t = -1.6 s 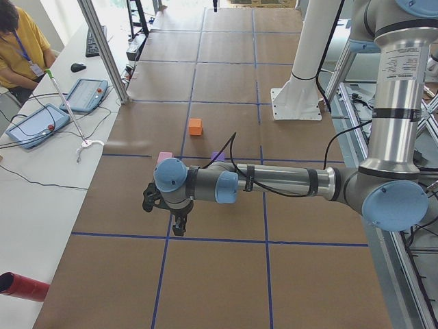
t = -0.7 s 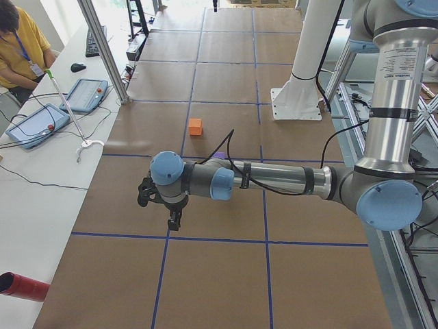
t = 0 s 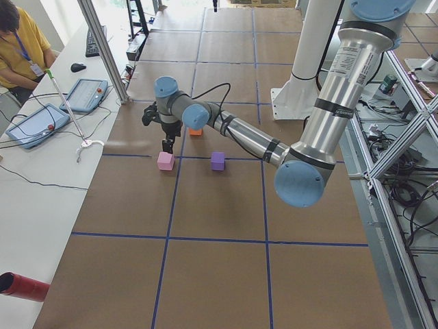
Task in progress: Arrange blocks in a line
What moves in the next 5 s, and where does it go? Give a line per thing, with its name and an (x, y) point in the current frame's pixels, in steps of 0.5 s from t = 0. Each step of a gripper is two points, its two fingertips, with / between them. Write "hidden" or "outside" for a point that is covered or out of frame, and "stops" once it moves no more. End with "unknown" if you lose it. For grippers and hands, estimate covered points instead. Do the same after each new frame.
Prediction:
orange cube: (196, 127) (196, 127) (196, 127) (196, 127) (196, 127) (196, 127) (194, 127) (192, 127) (190, 127) (190, 141) (190, 156)
left gripper: (167, 153)/(168, 149) (176, 143)/(177, 139) (185, 134)/(186, 130) (194, 125)/(195, 121) (194, 128)/(195, 124) (194, 131)/(195, 126) (193, 132)/(194, 126) (191, 132)/(192, 127) (190, 132)/(190, 127) (190, 147)/(190, 141) (190, 162)/(190, 156)

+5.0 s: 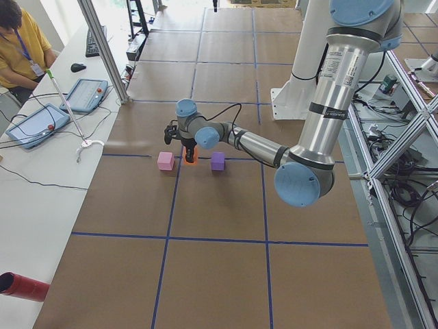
left gripper: (190, 162)/(190, 156) (190, 163)/(191, 157) (191, 164)/(191, 158) (191, 165)/(192, 159) (192, 166)/(192, 160) (192, 167)/(192, 161) (191, 170)/(192, 160) (184, 170)/(186, 161) (176, 170)/(178, 163) (168, 170)/(170, 164) (163, 196)/(165, 189)

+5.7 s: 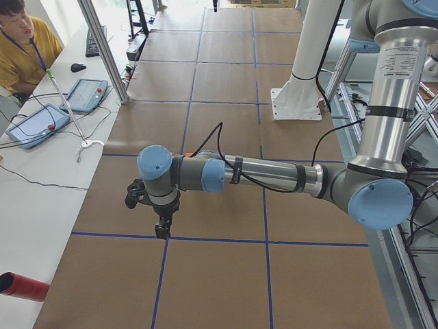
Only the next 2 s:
left gripper: (162, 239)/(164, 232) (165, 244)/(167, 237) (166, 246)/(168, 239) stops

